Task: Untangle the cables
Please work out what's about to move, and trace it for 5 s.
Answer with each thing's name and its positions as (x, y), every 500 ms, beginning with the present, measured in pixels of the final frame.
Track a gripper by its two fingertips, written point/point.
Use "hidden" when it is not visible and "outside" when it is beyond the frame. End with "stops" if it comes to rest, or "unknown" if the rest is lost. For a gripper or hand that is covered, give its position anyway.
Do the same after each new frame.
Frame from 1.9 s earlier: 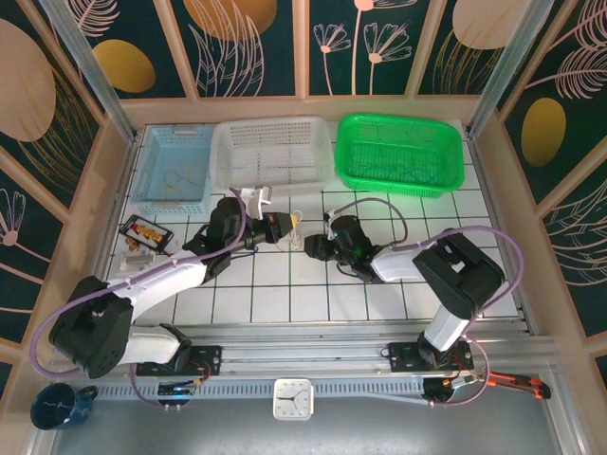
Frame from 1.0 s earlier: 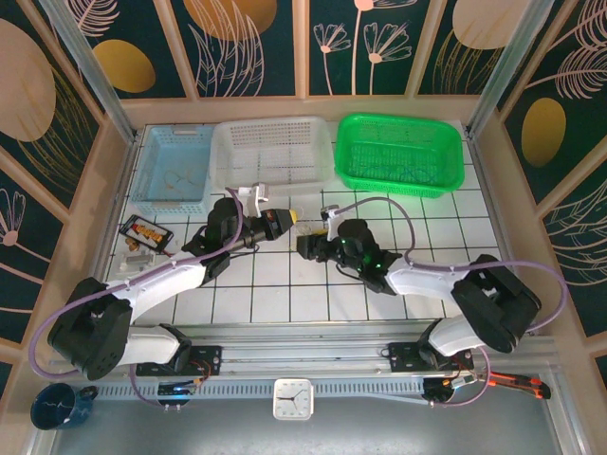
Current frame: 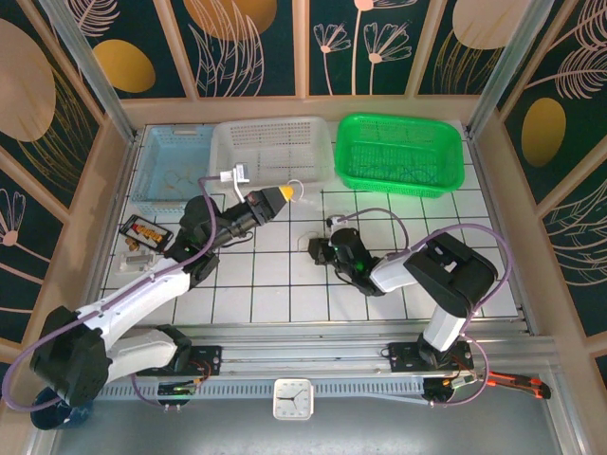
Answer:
white cable: (301, 192) (301, 189) (299, 204) (298, 219) (300, 218) (300, 217) (302, 215) (303, 206) (305, 189) (308, 173) (310, 156)
blue cable: (307, 202) (309, 193) (307, 209) (305, 226) (306, 226) (307, 225) (308, 224) (312, 213) (323, 192) (338, 176) (353, 160)
robot's left gripper: (291, 190)/(291, 190) (288, 188)/(288, 188) (286, 206)/(286, 206) (287, 215)/(287, 215) (290, 215)/(290, 215) (291, 213)/(291, 213) (292, 213)/(292, 213) (295, 207)/(295, 207) (302, 200)/(302, 200) (303, 191)/(303, 191) (299, 161)/(299, 161)
robot's right gripper: (312, 241)/(316, 241) (312, 239)/(325, 239) (323, 226)/(337, 226) (321, 214)/(336, 212) (310, 205)/(325, 199) (303, 213)/(317, 207) (298, 213)/(311, 207) (297, 202)/(308, 199) (322, 169)/(322, 169) (327, 159)/(327, 159) (354, 132)/(368, 139)

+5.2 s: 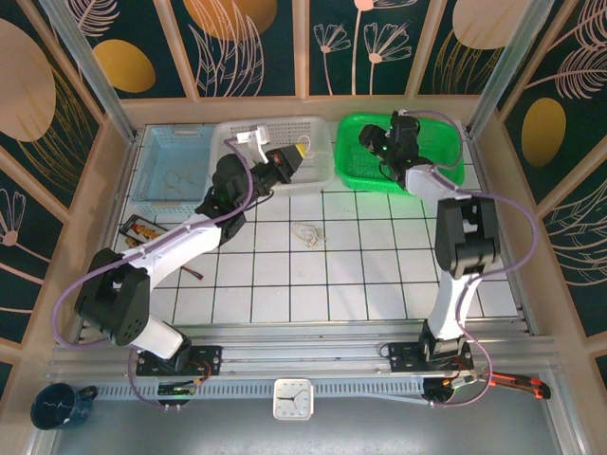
white cable: (311, 149) (316, 128) (314, 126) (312, 122) (311, 114) (309, 113) (309, 114) (309, 115) (310, 120) (314, 127) (311, 135)
blue cable: (359, 154) (363, 166) (366, 173) (371, 171) (370, 179) stops
green plastic basket: (399, 155) (399, 163) (398, 172) stops
robot's left gripper: (301, 146)/(301, 146) (305, 121)/(305, 121) (304, 123)/(304, 123) (302, 120)/(302, 120) (301, 110)/(301, 110) (300, 109)/(300, 109) (300, 109)/(300, 109) (300, 110)/(300, 110) (300, 111)/(300, 111) (303, 115)/(303, 115) (303, 128)/(303, 128)
robot's right gripper: (365, 132)/(378, 140) (366, 155)/(377, 163) (359, 180)/(371, 188) (378, 154)/(391, 163) (374, 181)/(391, 190) (372, 190)/(379, 194) (388, 171)/(388, 171) (392, 146)/(393, 146) (394, 139)/(394, 139) (389, 148)/(400, 157) (344, 131)/(356, 141)

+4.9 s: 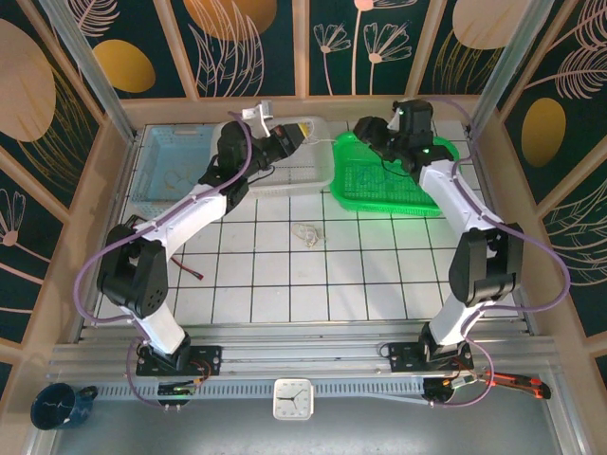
white cable: (313, 136) (305, 136) (301, 144) (302, 160) (303, 182) (305, 204) (303, 218) (299, 221) (297, 223) (294, 225) (292, 227)
robot's left gripper: (304, 128)/(304, 128) (297, 133)/(297, 133) (290, 136)/(290, 136) (270, 174)/(284, 166) (258, 172)/(280, 180) (261, 173)/(279, 175) (277, 195)/(282, 188) (286, 213)/(290, 205) stops
robot's right gripper: (356, 129)/(368, 139) (320, 130)/(332, 140) (324, 143)/(324, 143) (325, 138)/(325, 138) (305, 151)/(305, 151) (309, 176)/(309, 176) (313, 188)/(313, 188) (305, 191)/(305, 190) (295, 198)/(295, 198) stops

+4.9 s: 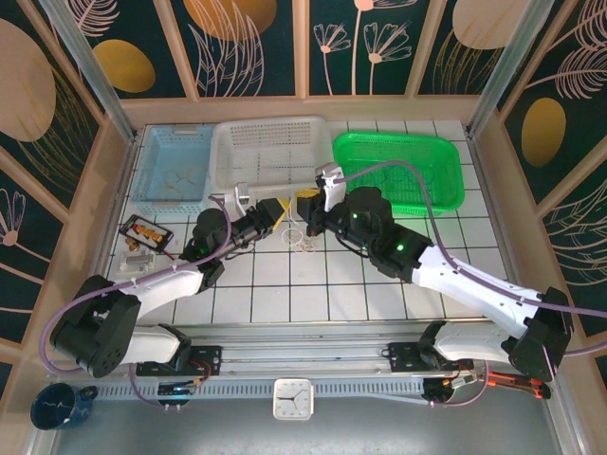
white cable: (292, 227) (293, 226) (294, 223) (290, 222) (287, 225) (287, 224) (280, 229) (280, 226) (287, 210) (294, 193) (287, 178)
robot's left gripper: (286, 209)/(288, 203) (287, 207)/(289, 202) (286, 213)/(289, 208) (283, 212)/(285, 206) (284, 214)/(287, 207) (283, 212)/(285, 205) (281, 208)/(282, 201) (282, 206)/(282, 205) (278, 194)/(278, 194) (271, 168)/(271, 168) (275, 146)/(275, 146)
robot's right gripper: (296, 196)/(296, 196) (299, 194)/(300, 194) (302, 190)/(302, 190) (300, 192)/(301, 191) (295, 195)/(295, 195) (289, 203)/(290, 203) (288, 207)/(288, 207) (290, 204)/(291, 204) (346, 219)/(346, 219) (359, 226)/(359, 226) (342, 210)/(349, 211)

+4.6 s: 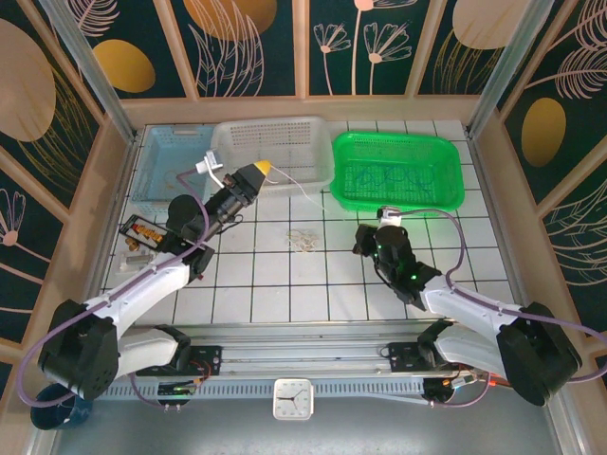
white cable: (296, 190) (285, 175) (273, 160) (268, 154) (270, 159) stops
robot's left gripper: (268, 163)/(268, 163) (275, 136)/(275, 136) (267, 103)/(267, 103) (263, 125)/(274, 122) (254, 116)/(280, 110) (252, 155)/(278, 148) (264, 218)/(282, 211) (277, 230)/(290, 229) (285, 229)/(294, 229) stops
robot's right gripper: (362, 226)/(362, 226) (335, 202)/(348, 203) (333, 202)/(350, 202) (335, 214)/(352, 214) (322, 225)/(339, 225) (317, 226)/(334, 225) (311, 237)/(327, 237) stops

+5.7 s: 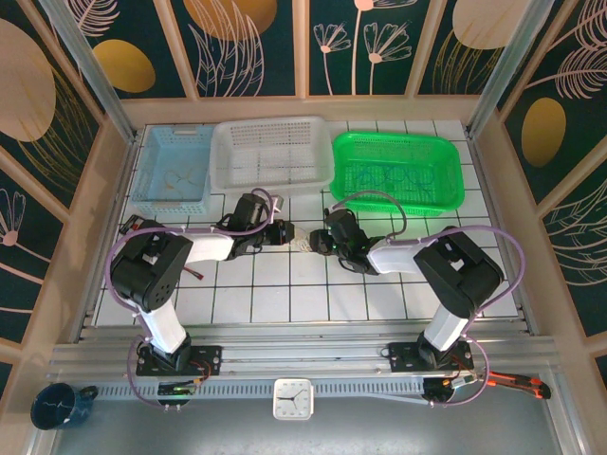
yellow cable: (302, 242) (301, 235) (294, 210) (288, 185) (286, 188) (285, 189) (285, 189) (291, 192) (304, 196) (303, 200) (298, 204)
robot's left gripper: (290, 231)/(294, 231) (291, 227)/(291, 227) (283, 207)/(283, 207) (272, 192)/(272, 192) (270, 198)/(270, 198) (269, 197)/(269, 197) (269, 197)/(269, 197) (267, 200)/(267, 200) (265, 208)/(271, 208) (261, 209)/(279, 212) (266, 193)/(284, 200)
robot's right gripper: (315, 237)/(326, 237) (316, 239)/(328, 238) (316, 238)/(327, 238) (316, 238)/(328, 238) (316, 216)/(330, 216) (311, 202)/(325, 203) (296, 202)/(307, 203) (304, 199)/(304, 199) (320, 192)/(320, 192) (319, 189)/(319, 189) (306, 199)/(307, 199)

